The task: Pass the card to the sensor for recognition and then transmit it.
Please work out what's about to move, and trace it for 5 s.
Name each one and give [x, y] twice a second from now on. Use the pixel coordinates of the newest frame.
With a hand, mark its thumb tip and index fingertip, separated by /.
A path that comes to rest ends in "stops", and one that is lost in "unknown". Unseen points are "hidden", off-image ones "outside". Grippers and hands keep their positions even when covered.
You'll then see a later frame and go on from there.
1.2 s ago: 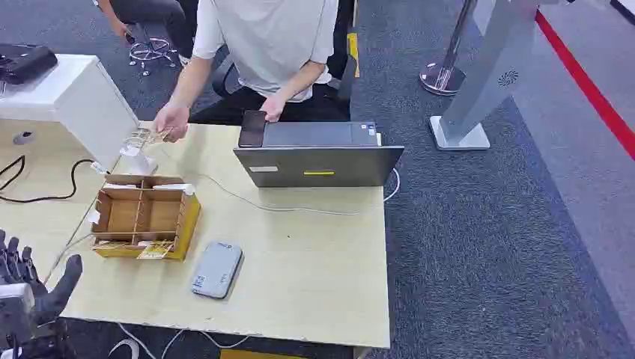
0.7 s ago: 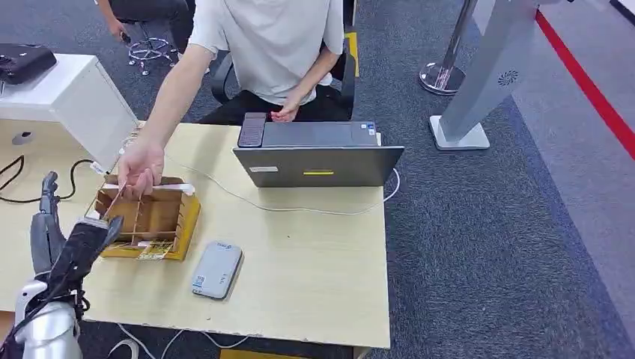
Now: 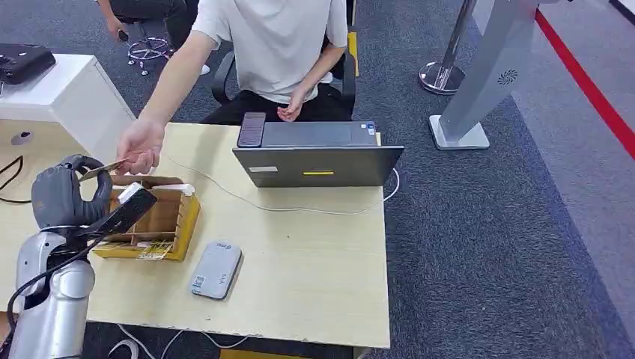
tan patterned card: [103, 170] [150, 158] [234, 206] [249, 238] hidden hidden hidden [155, 152] [151, 132] [196, 124] [220, 133]
dark smartphone: [252, 131] [252, 131] [247, 146] stops
robot hand: [105, 175]/[100, 165] [151, 164]/[150, 153] [231, 208]/[237, 196] [249, 238]/[258, 227] [227, 265]/[235, 253] [213, 276]/[221, 264] [195, 231]/[199, 219] [153, 154]/[151, 137] [129, 141]/[126, 104] [145, 183]/[145, 123] [175, 261]/[184, 203]
human hand on the left: [119, 162]/[120, 173] [259, 106]/[233, 127] [255, 125]/[233, 147] [235, 155]/[238, 181] [245, 166]/[267, 184] [232, 152]/[248, 166] [218, 133]/[225, 141] [172, 119]/[183, 135] [130, 113]/[143, 130] [185, 131]/[193, 135] [222, 136]/[218, 144]
human hand on the right: [282, 110]/[281, 118] [284, 115]/[288, 123] [288, 119]/[292, 125] [278, 113]/[290, 123] [278, 113]/[290, 122] [283, 114]/[294, 122] stops
background person's hand: [125, 31]/[118, 41] [112, 7]/[107, 14] outside outside outside outside outside outside outside outside outside

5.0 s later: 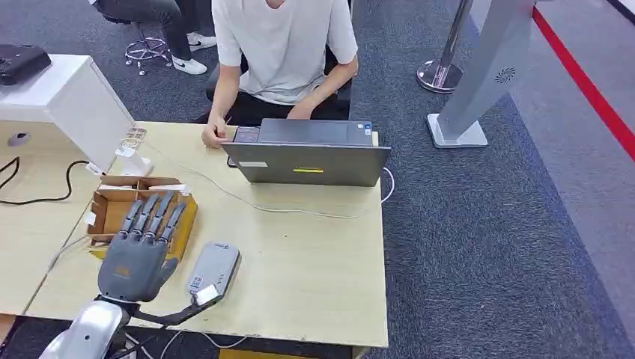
tan patterned card: [220, 133] [223, 132] [226, 130] [228, 130] [228, 130] [227, 129] [209, 138] [192, 147] [190, 148] [189, 148] [185, 149]
yellow patterned card: hidden hidden [155, 251] [154, 250] [153, 248] [152, 247] [155, 232] [145, 190] [155, 142] [201, 131] [205, 133]
robot hand: [175, 261]/[184, 203] [164, 263]/[170, 206] [153, 265]/[155, 208] [146, 262]/[147, 218] [142, 255]/[143, 232] [140, 252]/[141, 239] [139, 240]/[141, 228] [126, 202]/[128, 189] [111, 161]/[106, 133] [120, 160]/[108, 111] outside
human hand on the left: [222, 136]/[218, 144] [224, 135]/[222, 143] [226, 134]/[226, 142] [227, 134]/[227, 142] [227, 134]/[227, 142] [224, 134]/[225, 142] [205, 141]/[208, 150] [164, 142]/[170, 151] [154, 131]/[157, 139] [193, 131]/[191, 137] [195, 132]/[197, 141]
human hand on the right: [288, 118]/[295, 124] [285, 118]/[292, 124] [282, 118]/[290, 123] [279, 117]/[287, 123] [276, 116]/[284, 122] [275, 116]/[283, 122] [276, 117]/[283, 122] [280, 117]/[287, 122] [281, 117]/[288, 123] [274, 116]/[281, 121] [266, 115]/[275, 120]

